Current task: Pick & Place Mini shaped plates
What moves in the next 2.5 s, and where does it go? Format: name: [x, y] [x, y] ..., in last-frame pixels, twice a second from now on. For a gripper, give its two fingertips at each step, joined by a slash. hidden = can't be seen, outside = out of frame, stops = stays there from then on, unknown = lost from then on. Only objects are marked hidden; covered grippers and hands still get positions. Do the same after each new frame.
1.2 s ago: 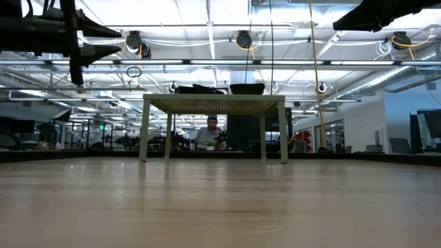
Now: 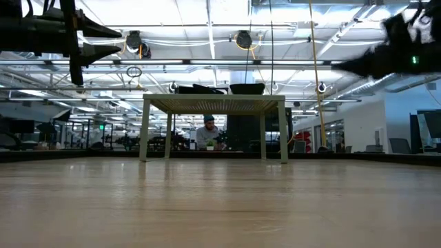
robot's right gripper: [333, 74]/[334, 72] [346, 27]/[348, 31] [342, 34]/[345, 36] [339, 40]/[342, 41] stops

